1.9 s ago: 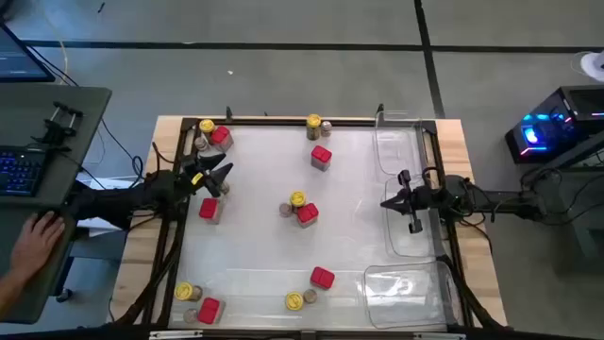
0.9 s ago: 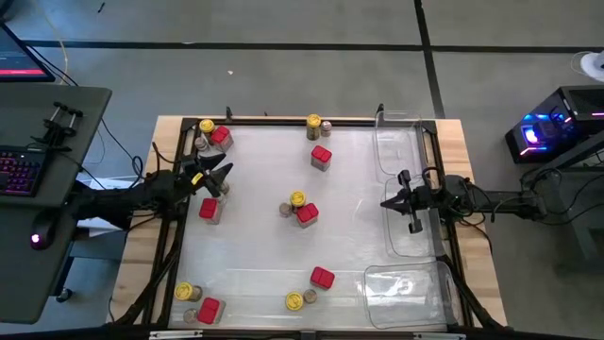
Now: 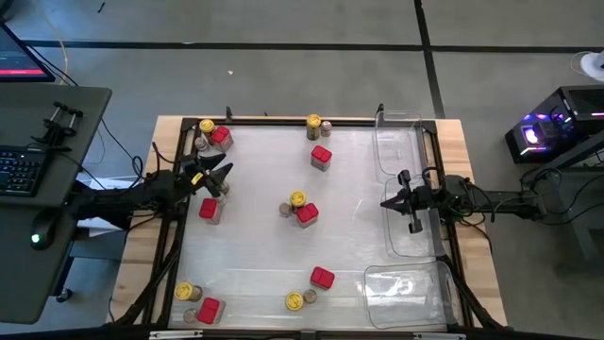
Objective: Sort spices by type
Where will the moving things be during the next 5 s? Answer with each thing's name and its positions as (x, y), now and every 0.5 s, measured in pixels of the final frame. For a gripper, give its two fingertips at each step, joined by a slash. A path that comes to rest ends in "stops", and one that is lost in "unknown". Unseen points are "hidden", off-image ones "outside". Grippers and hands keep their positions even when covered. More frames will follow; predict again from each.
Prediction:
robot's left gripper: (226, 156)/(233, 164) (226, 156)/(233, 164) (226, 156)/(233, 164) (224, 152)/(230, 159) (227, 142)/(228, 151) (204, 130)/(211, 141) (200, 159)/(212, 168) (205, 167)/(217, 176) (206, 164)/(218, 173) (209, 167)/(219, 176) (209, 172)/(209, 172)

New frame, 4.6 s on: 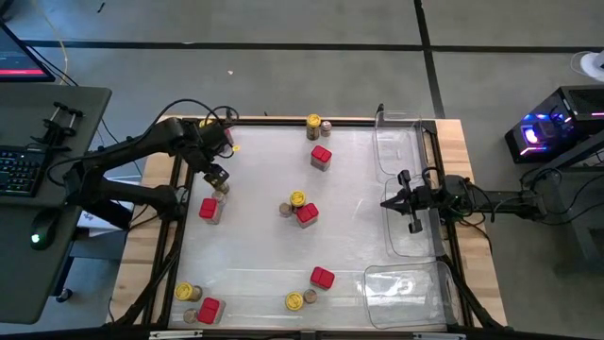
yellow-lidded spice jar: (219, 182) (221, 181) (224, 180) (226, 178) (252, 178) (277, 178) (303, 179) (280, 174) (283, 170) stops
robot's left gripper: (207, 170)/(215, 177) (209, 177)/(209, 177) (215, 173)/(215, 173) (221, 174)/(221, 174) (250, 165)/(250, 165) (284, 176)/(284, 176) (312, 182)/(312, 182) (311, 168)/(311, 168) (274, 152)/(274, 157) (286, 156)/(280, 171) (285, 158)/(277, 173)

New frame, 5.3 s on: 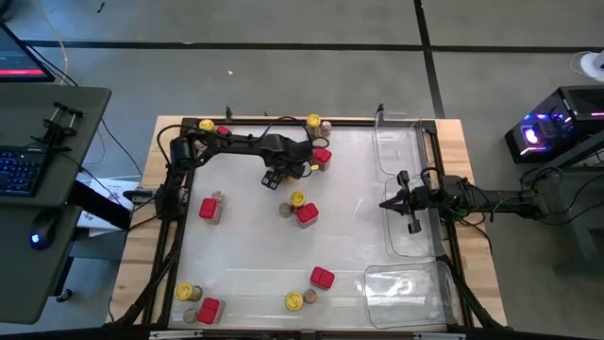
yellow-lidded spice jar: (285, 169) (289, 168) (293, 167) (300, 184) (301, 177) (299, 171) (297, 166) (294, 162) (296, 161) (300, 160) (342, 150)
robot's left gripper: (285, 161)/(277, 175) (285, 160)/(284, 168) (288, 160)/(288, 169) (300, 184)/(298, 196) (299, 172)/(298, 184) (294, 164)/(292, 176) (290, 160)/(288, 172) (291, 156)/(289, 169) (297, 154)/(295, 167) (295, 152)/(293, 167) (268, 151)/(268, 167)
robot's right gripper: (379, 206)/(379, 206) (379, 206)/(379, 206) (379, 205)/(379, 205) (404, 162)/(404, 161) (371, 147)/(371, 147) (317, 160)/(323, 147) (299, 181)/(303, 159) (293, 174)/(297, 151) (293, 172)/(296, 153) (296, 169)/(298, 153) (334, 155)/(339, 141)

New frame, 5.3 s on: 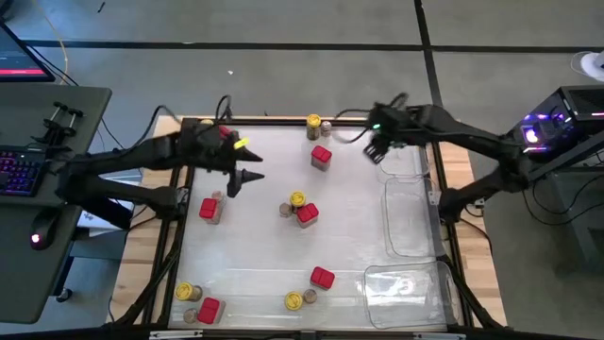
yellow-lidded spice jar: (392, 138) (403, 131) stops
robot's left gripper: (263, 162)/(264, 176) (270, 157)/(272, 171) (268, 148)/(272, 161) (268, 148)/(272, 162) (268, 148)/(272, 162) (268, 150)/(272, 164) (267, 150)/(271, 164) (263, 136)/(269, 150) (251, 124)/(257, 137) (251, 129)/(256, 141) (251, 130)/(256, 142)
robot's right gripper: (379, 141)/(390, 132) (401, 125)/(413, 124) (395, 127)/(408, 126) (397, 126)/(411, 127) (396, 124)/(409, 125) (396, 123)/(412, 124) (396, 120)/(414, 122) (399, 97)/(416, 102) (348, 62)/(359, 69) (309, 99)/(325, 99) (305, 118)/(321, 116)

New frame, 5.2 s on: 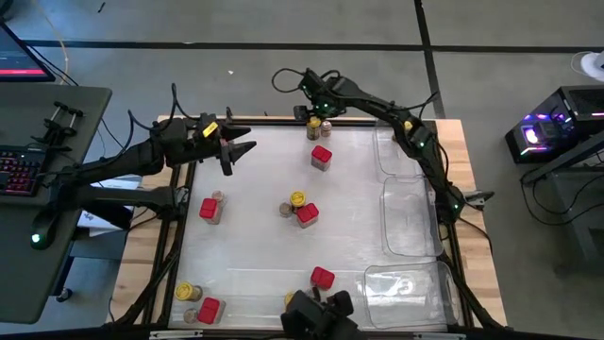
yellow-lidded spice jar: (313, 127) (315, 122) (317, 117) (372, 110) (390, 123) (392, 120) (393, 122) (391, 127) stops
robot's left gripper: (251, 130)/(256, 142) (251, 130)/(256, 142) (251, 131)/(256, 143) (251, 131)/(256, 144) (251, 131)/(256, 143) (250, 129)/(255, 142) (250, 129)/(255, 142) (250, 130)/(255, 142) (250, 130)/(255, 142) (252, 137)/(257, 149) (265, 170)/(266, 182)
robot's right gripper: (305, 121)/(321, 118) (308, 127)/(320, 124) (314, 114)/(325, 110) (366, 109)/(378, 103) (383, 120)/(396, 120) (386, 117)/(399, 117) (386, 119)/(399, 119) (385, 123)/(397, 124) (381, 120)/(399, 123) (373, 88)/(392, 89) (321, 132)/(330, 123)

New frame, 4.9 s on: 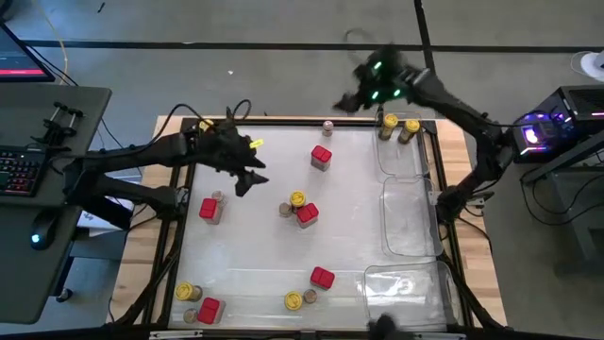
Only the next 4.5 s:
yellow-lidded spice jar: (297, 201) (297, 201) (297, 201) (297, 202) (298, 198) (345, 174) (404, 147) stops
robot's left gripper: (265, 168)/(268, 180) (242, 139)/(247, 150) (240, 142)/(244, 154) (240, 143)/(245, 154) (240, 142)/(245, 153) (240, 142)/(245, 153) (237, 137)/(244, 147) (239, 138)/(246, 147) (244, 139)/(250, 149) (245, 141)/(252, 151)
robot's right gripper: (330, 113)/(341, 107) (301, 191)/(304, 172) (294, 209)/(299, 190) (293, 213)/(298, 195) (296, 203)/(300, 192) (324, 160)/(330, 148) (396, 143)/(409, 141) (401, 138)/(413, 139) (400, 137)/(416, 139) (404, 128)/(421, 131)

